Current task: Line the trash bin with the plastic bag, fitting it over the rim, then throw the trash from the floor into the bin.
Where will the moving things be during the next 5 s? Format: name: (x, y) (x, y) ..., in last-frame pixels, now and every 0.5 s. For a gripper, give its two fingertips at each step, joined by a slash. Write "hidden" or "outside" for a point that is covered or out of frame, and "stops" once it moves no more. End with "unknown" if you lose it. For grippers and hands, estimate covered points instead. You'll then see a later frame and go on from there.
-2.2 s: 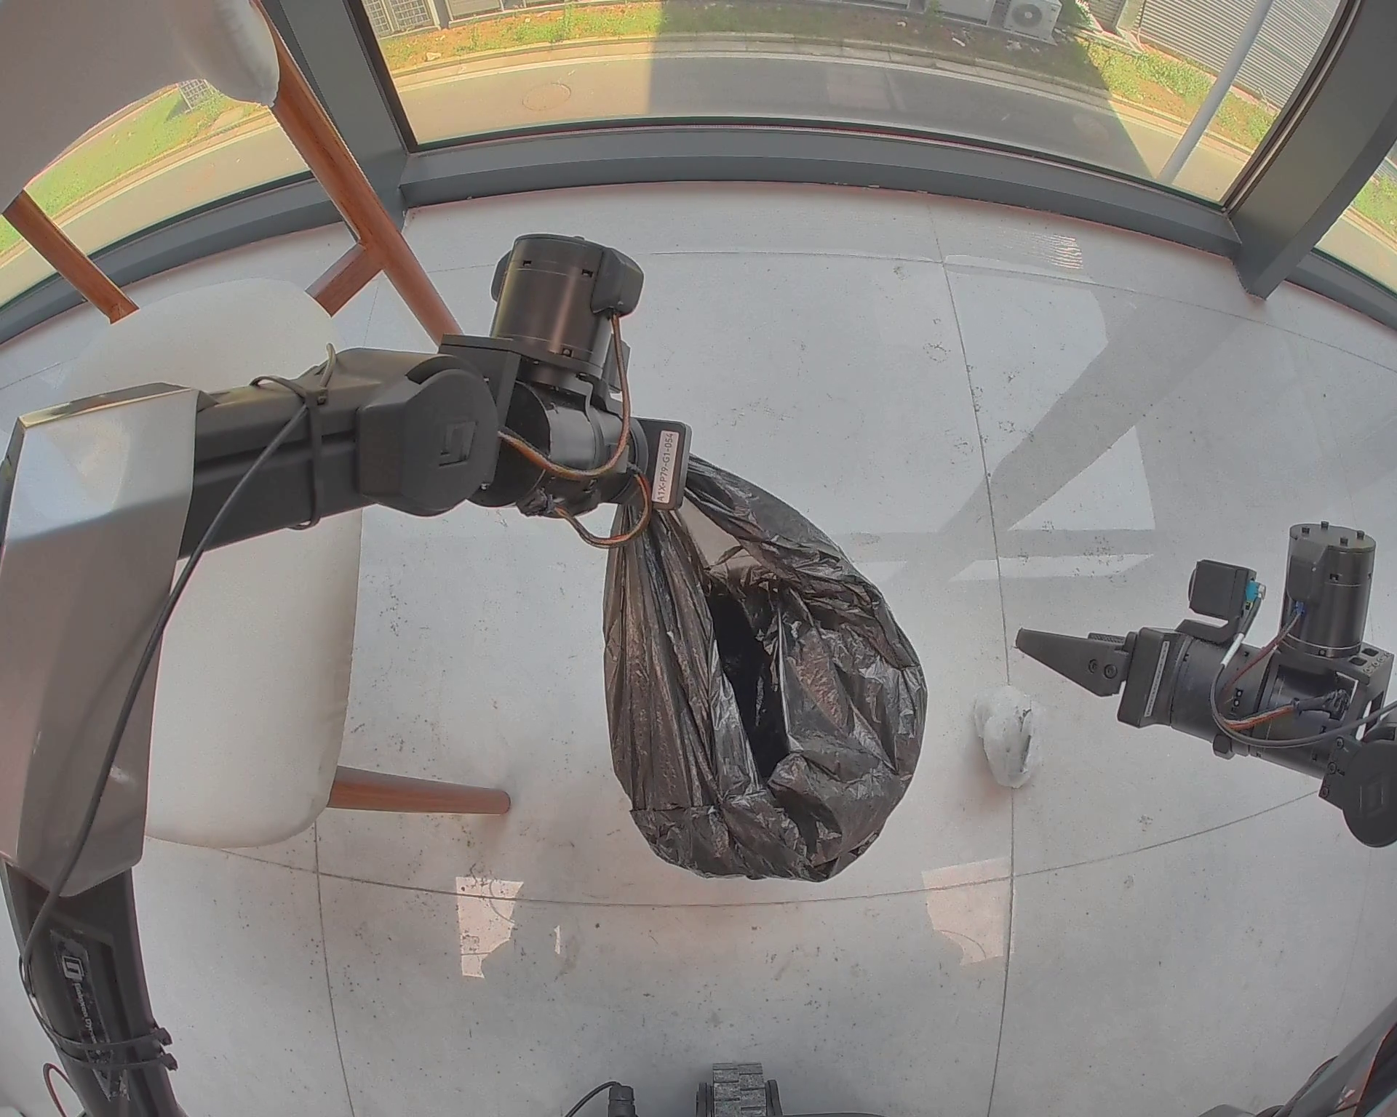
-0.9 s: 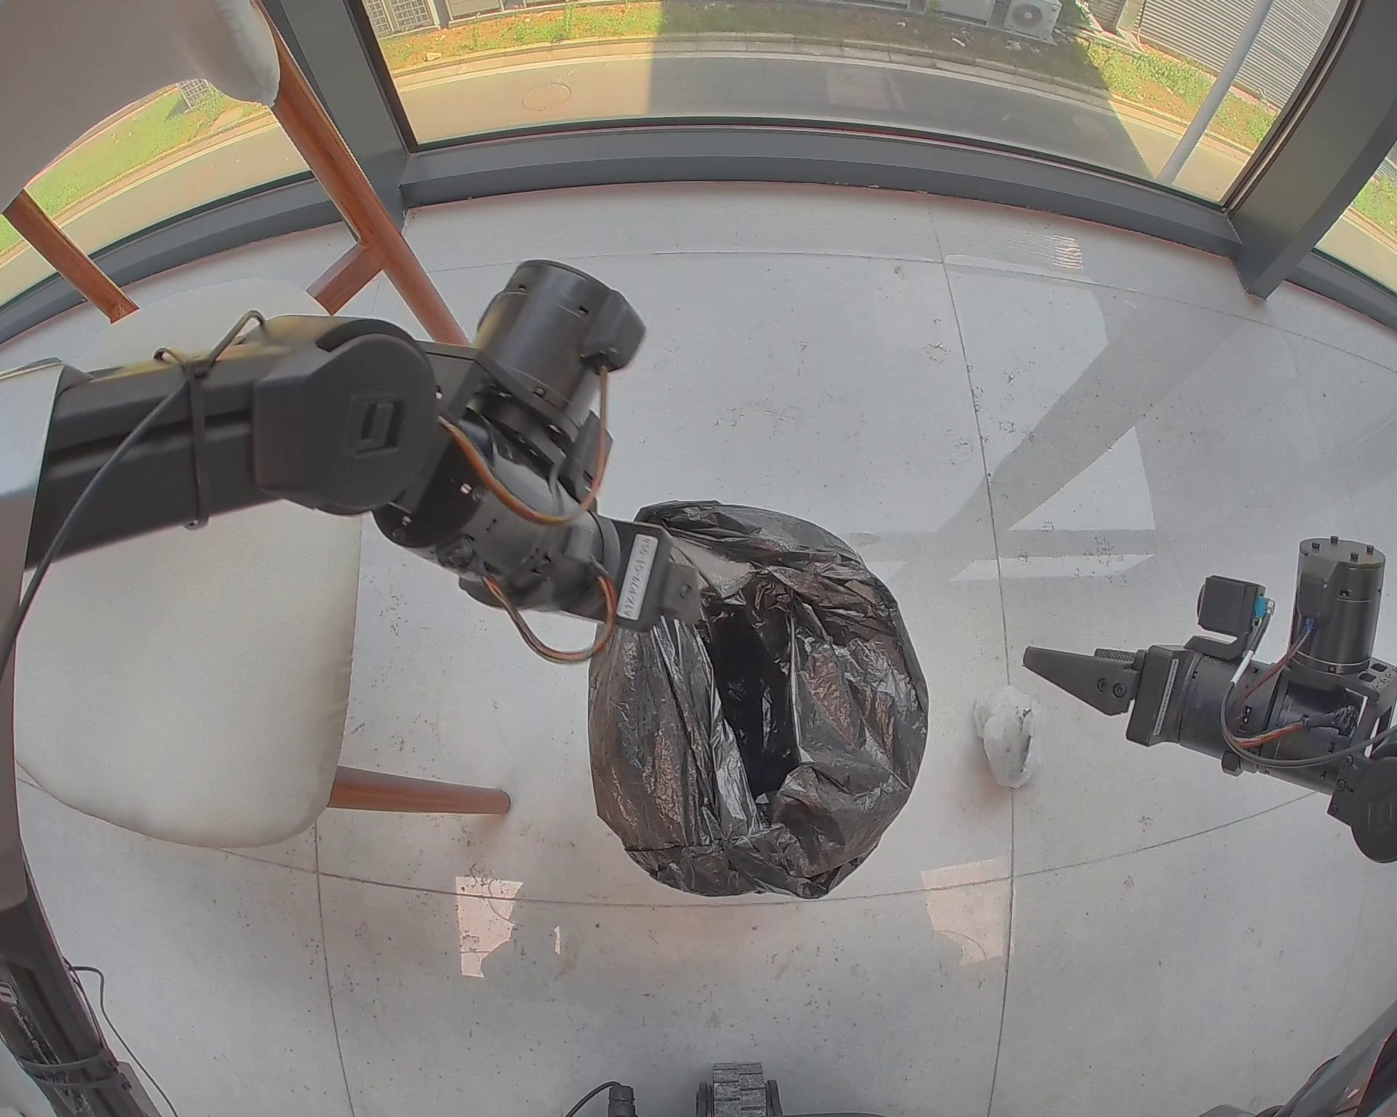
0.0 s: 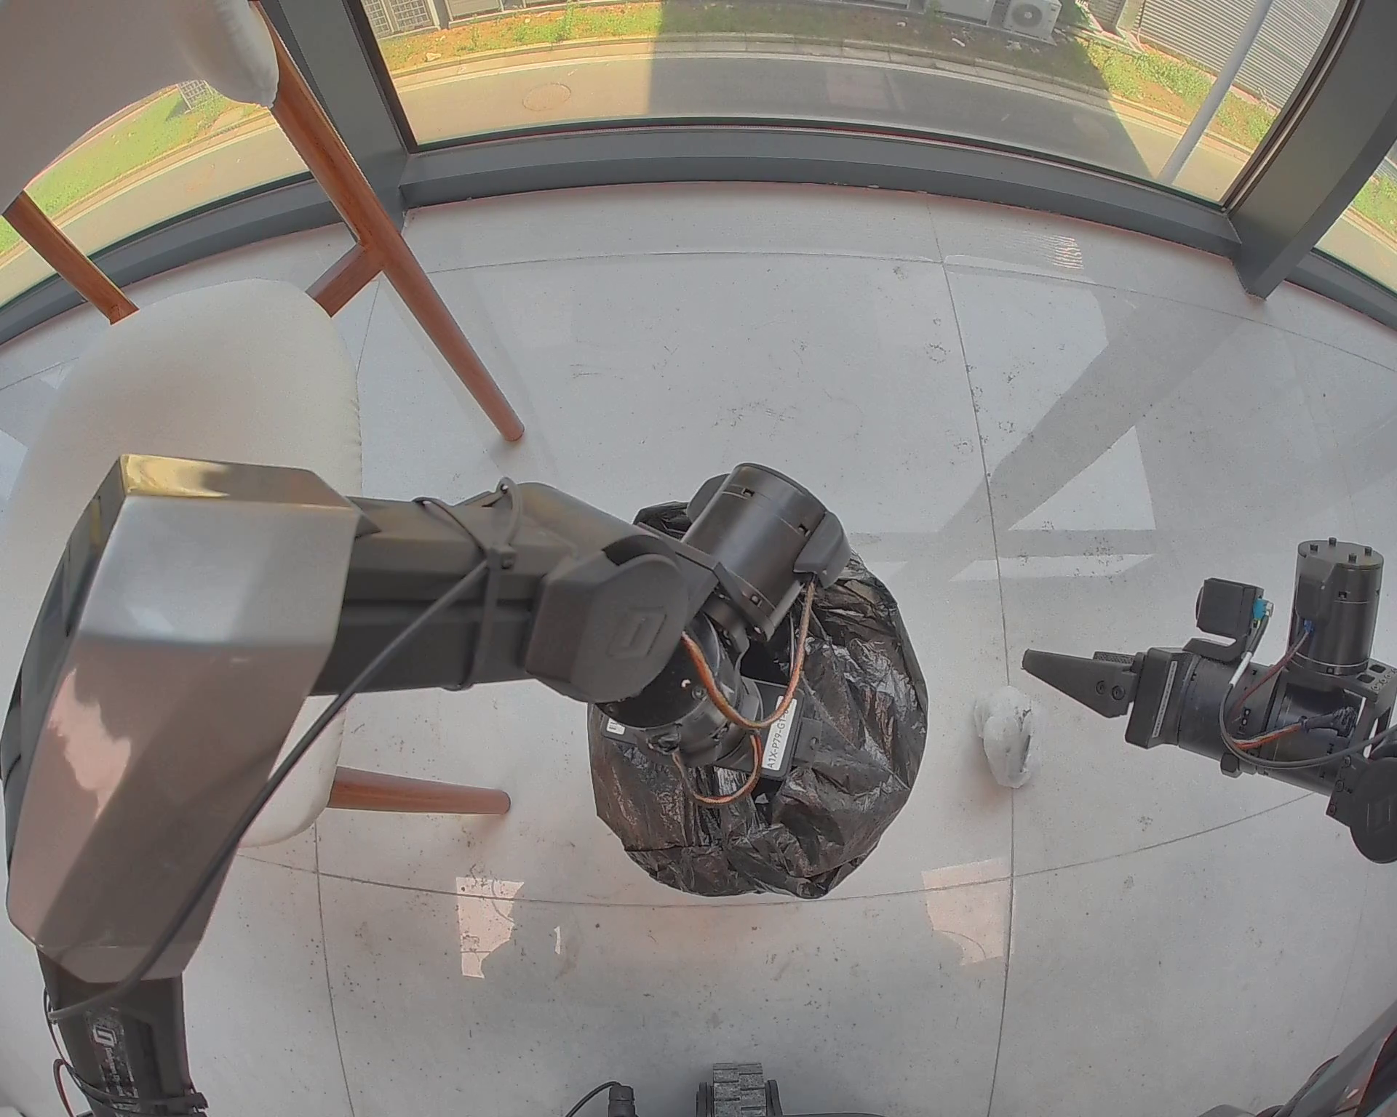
black plastic bin bag: (757, 698) (764, 698) (765, 697) (766, 696) (757, 704) (749, 711) (749, 711) (753, 713) (745, 720) stops
robot's left gripper: (654, 721)/(789, 752) (675, 708)/(803, 735) (729, 723)/(735, 724) (681, 676)/(687, 676) (572, 659)/(583, 660) (504, 716)/(634, 738) (564, 745)/(701, 764) (647, 774)/(661, 776) (552, 787)/(559, 789) (488, 795)/(578, 811) (489, 780)/(630, 812)
robot's right gripper: (1028, 666)/(1095, 666) (1029, 664)/(1095, 665) (1030, 663)/(1097, 665) (1032, 669)/(1098, 670) (1033, 669)/(1100, 670) (1037, 668)/(1103, 669) (1034, 671)/(1100, 672) (1038, 672)/(1104, 673) (1036, 675)/(1102, 675) (1040, 676)/(1106, 677) (1052, 686)/(1117, 688)

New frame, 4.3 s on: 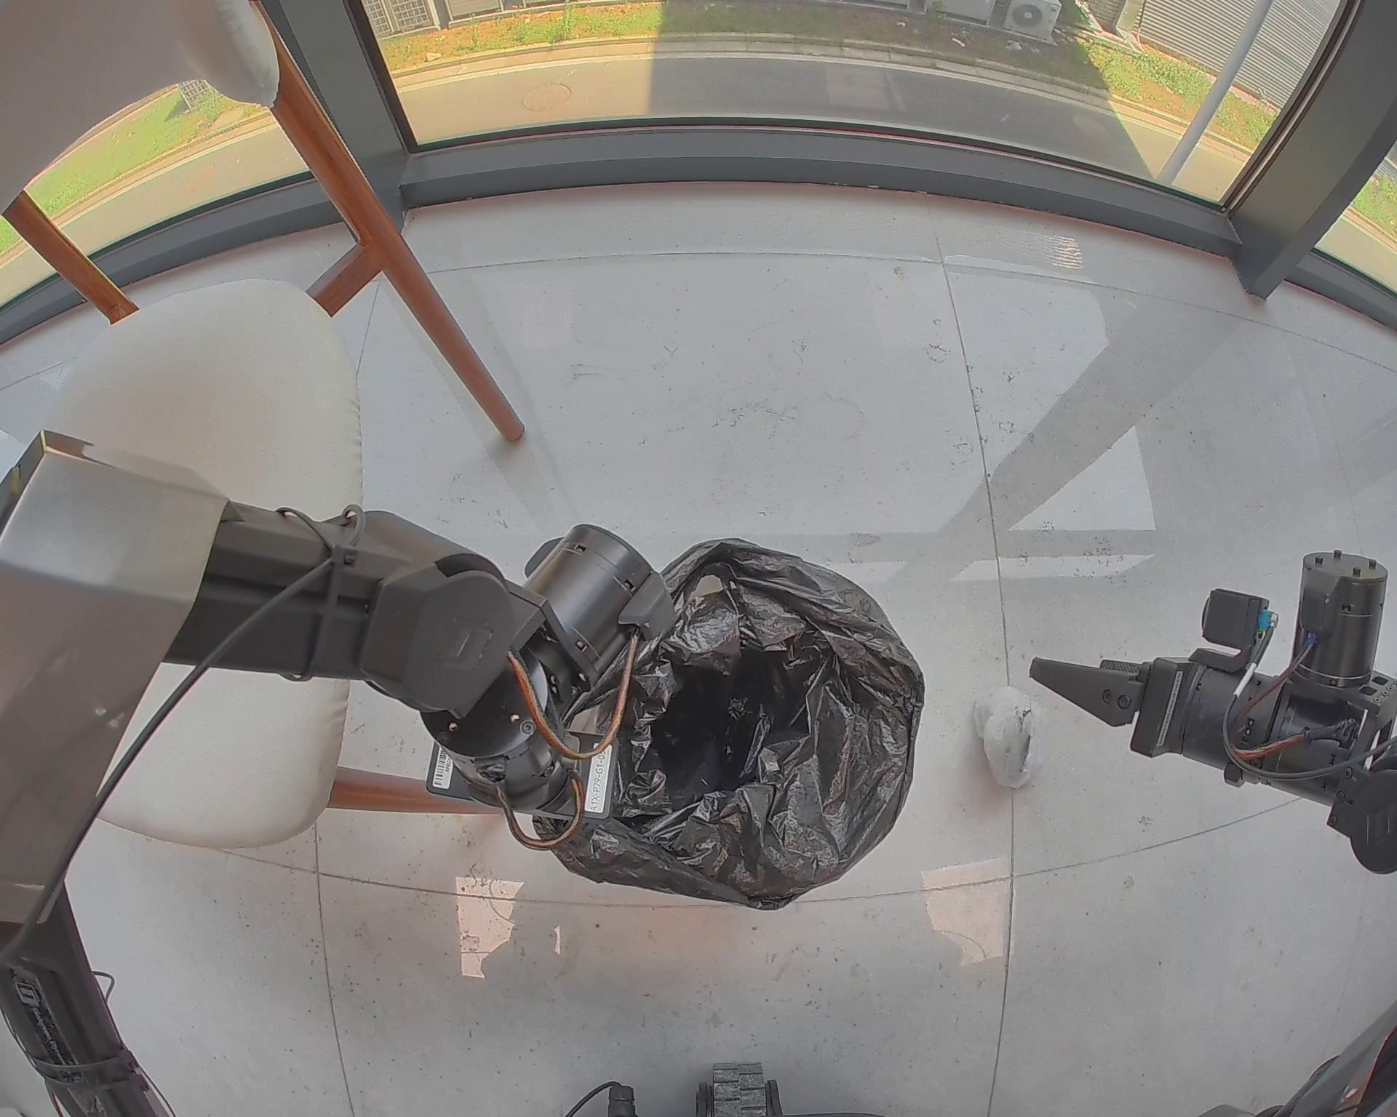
black plastic bin bag: (740, 724) (743, 726) (745, 728) (745, 729) (744, 729) (744, 729) (746, 764) (747, 793) (750, 784) (752, 770) (749, 771)
crumpled white plastic trash: (1006, 735) (1006, 735) (1006, 735) (1006, 735) (1006, 735) (1006, 735) (1008, 761) (1008, 780) stops
robot's left gripper: (533, 795)/(542, 797) (463, 807)/(601, 836) (476, 789)/(608, 825) (437, 749)/(557, 782) (494, 727)/(629, 762) (558, 571)/(697, 605) (549, 570)/(683, 612) (575, 624)/(701, 667) (564, 586)/(678, 620) (565, 558)/(675, 583) (536, 558)/(654, 589)
robot's right gripper: (1037, 674)/(1103, 674) (1050, 685)/(1115, 686) (1050, 682)/(1115, 683) (1052, 682)/(1118, 682) (1053, 685)/(1118, 686) (1055, 687)/(1120, 688) (1060, 705)/(1125, 705) (1060, 708)/(1125, 708) (1064, 707)/(1128, 707) (1068, 725)/(1132, 723) (1069, 725)/(1133, 724)

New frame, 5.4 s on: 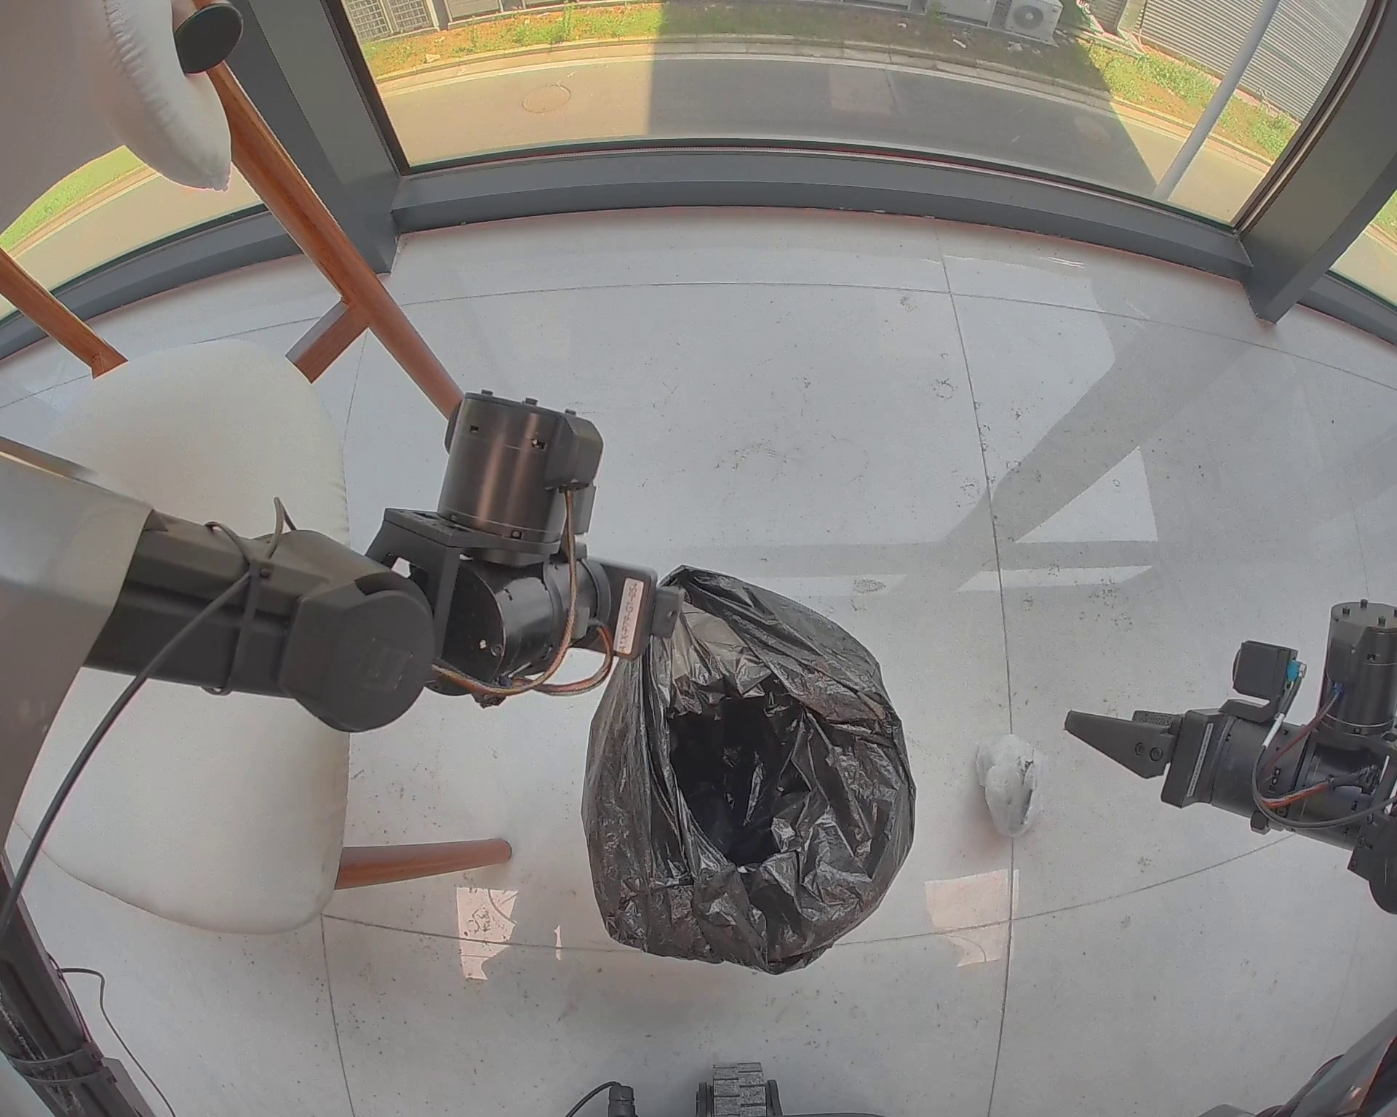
black plastic bin bag: (749, 772) (749, 712) (749, 652) (751, 628) (751, 631) (751, 634) (742, 641) (733, 649) (741, 650) (746, 662) (748, 669)
crumpled white plastic trash: (1008, 783) (1006, 739) (1004, 694) (1004, 676) stops
robot's left gripper: (537, 569)/(667, 597) (558, 553)/(698, 581) (568, 489)/(715, 499) (573, 584)/(714, 612) (616, 590)/(745, 619) (653, 632)/(710, 647) (580, 601)/(586, 603) (514, 596)/(519, 597) (472, 610)/(586, 639) (471, 665)/(583, 696) (479, 668)/(591, 697)

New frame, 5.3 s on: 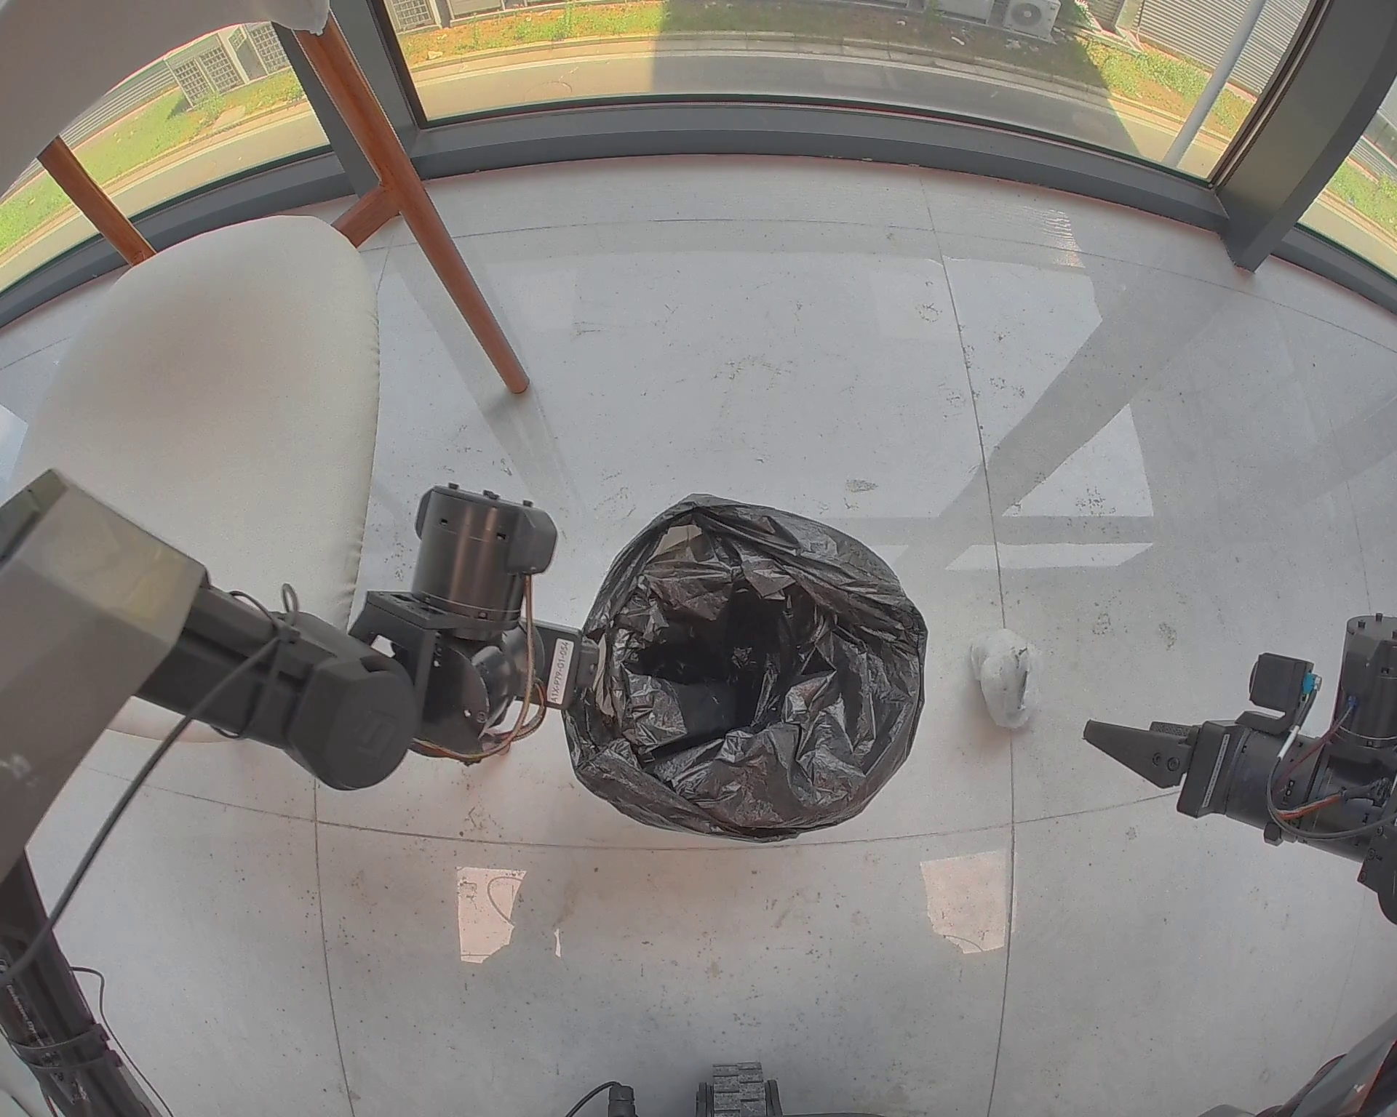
crumpled white plastic trash: (1004, 676) (1004, 676) (1004, 676) (1004, 676) (1005, 677) (1014, 666) (1022, 600) (905, 584) (775, 656) (716, 681) (716, 681)
robot's left gripper: (456, 619)/(576, 646) (458, 623)/(594, 644) (515, 561)/(679, 597) (432, 541)/(598, 595) (405, 525)/(568, 579) (397, 525)/(557, 583) (403, 517)/(564, 574) (405, 491)/(568, 541) (391, 476)/(550, 518) (390, 469)/(550, 509) (395, 458)/(555, 495)
robot's right gripper: (1090, 737)/(1152, 736) (1091, 739)/(1153, 740) (1079, 689)/(1145, 696) (1018, 689)/(1091, 688) (985, 673)/(1059, 671) (1022, 685)/(1028, 684) (1048, 574)/(1054, 575) (902, 597)/(909, 601) (778, 608)/(843, 634) (790, 547)/(882, 577) (734, 599)/(827, 624)

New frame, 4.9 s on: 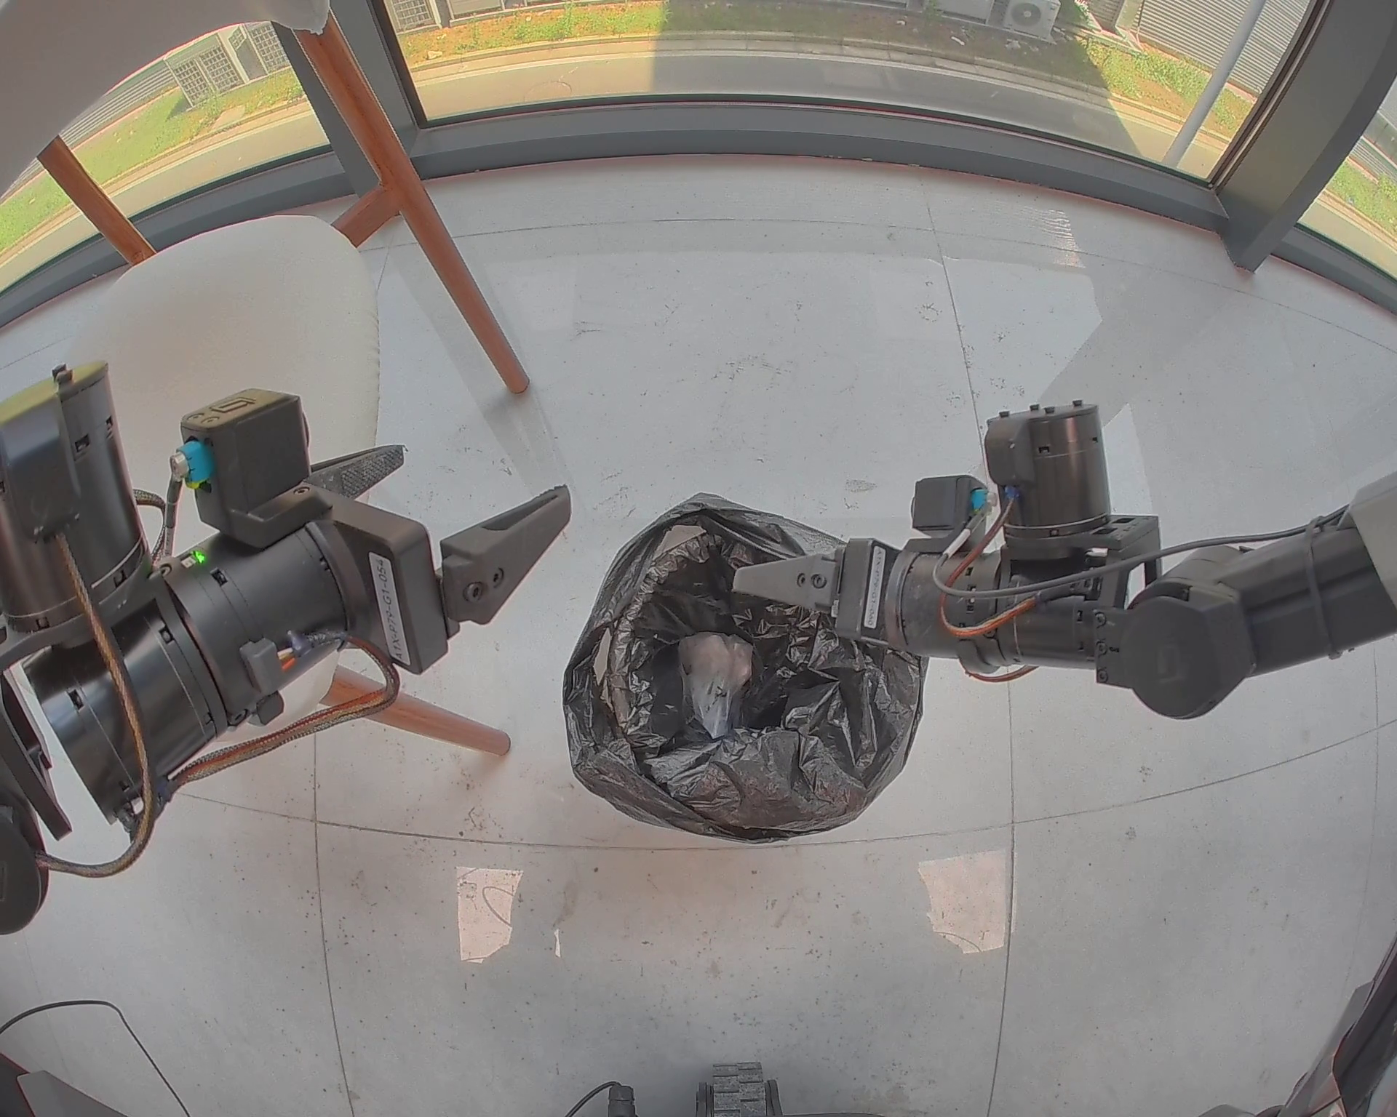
black plastic bin bag: (747, 668) (747, 668) (751, 659) (754, 656) (755, 659) (755, 659) (755, 659) (755, 659) (755, 659) (758, 658) (791, 658)
crumpled white plastic trash: (716, 681) (716, 681) (716, 681) (716, 681) (716, 681) (716, 681) (716, 681) (716, 681) (716, 681) (718, 680) (746, 680)
robot's left gripper: (394, 460)/(554, 497) (398, 455)/(558, 490) (398, 452)/(558, 487) (394, 448)/(554, 481) (374, 464)/(531, 492) (102, 544)/(210, 522) (45, 823)/(135, 862) (53, 944)/(144, 963) (80, 947)/(182, 995) (71, 945)/(171, 993) (68, 944)/(169, 993)
robot's right gripper: (740, 589)/(835, 615) (718, 571)/(808, 593) (739, 536)/(830, 536) (796, 475)/(883, 491) (908, 572)/(990, 627) (1295, 583)/(1333, 634) (1376, 831)/outside (1314, 919)/(1391, 887) (1262, 982)/(1345, 896) (1282, 963)/(1358, 886) (1286, 958)/(1359, 886)

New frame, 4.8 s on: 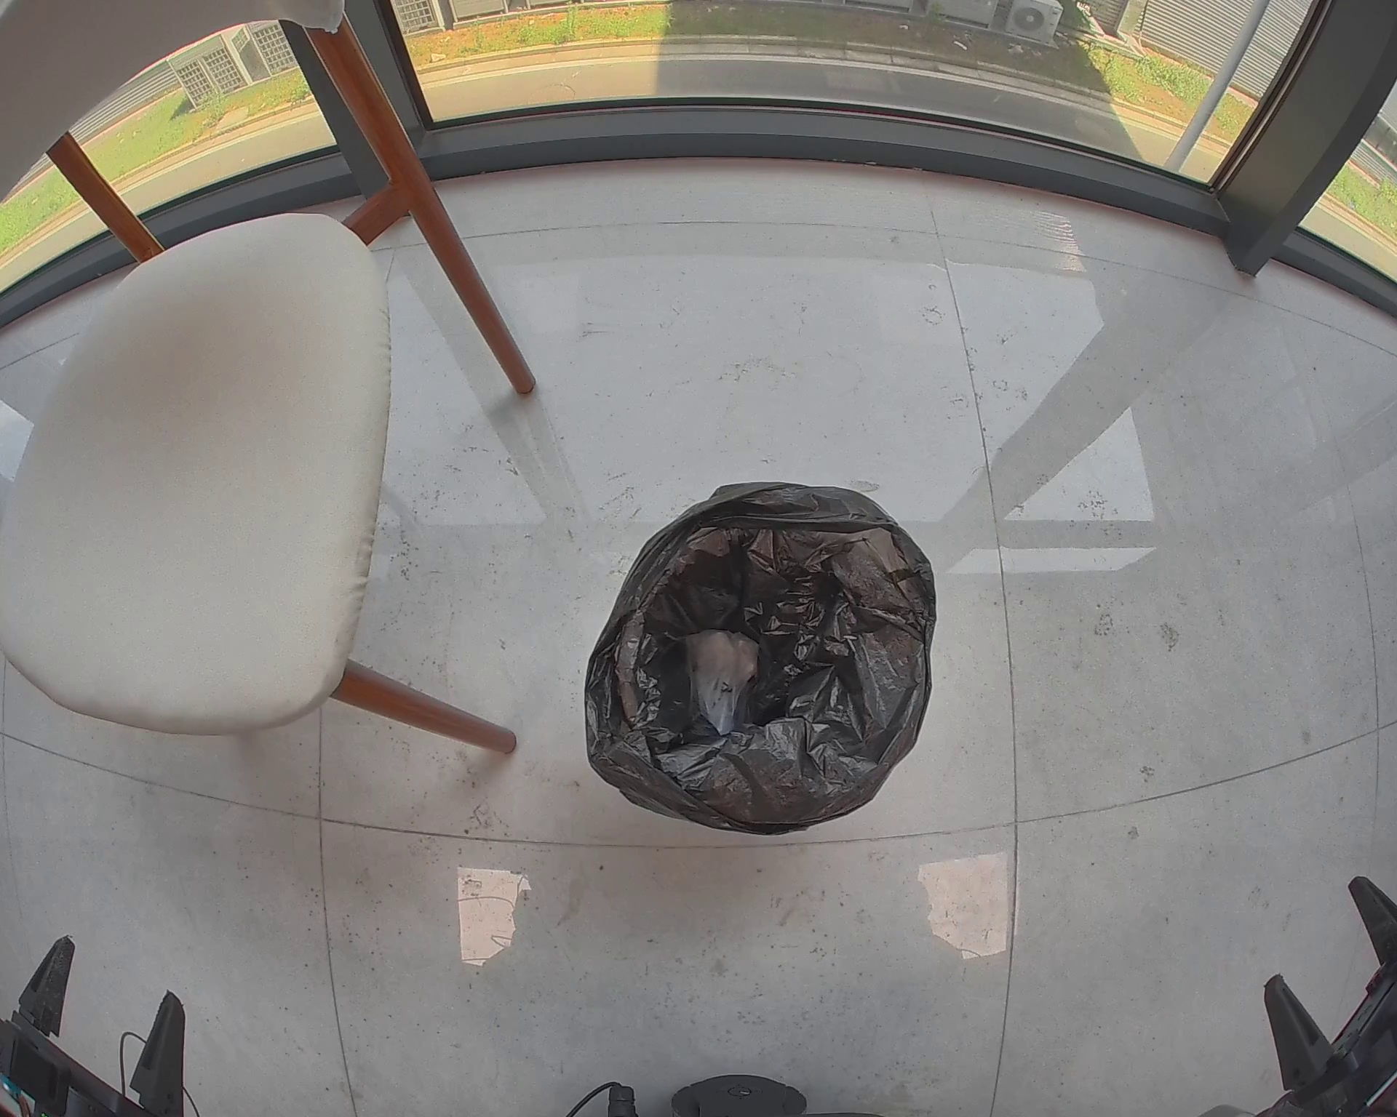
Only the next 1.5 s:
black plastic bin bag: (762, 657) (836, 659) (840, 674) (840, 674)
crumpled white plastic trash: (720, 678) (784, 683) (788, 696) (788, 696)
robot's right gripper: (1272, 980)/(1350, 889) (1323, 912)/(1390, 875) (1314, 925)/(1388, 877) (1313, 937)/(1388, 885)

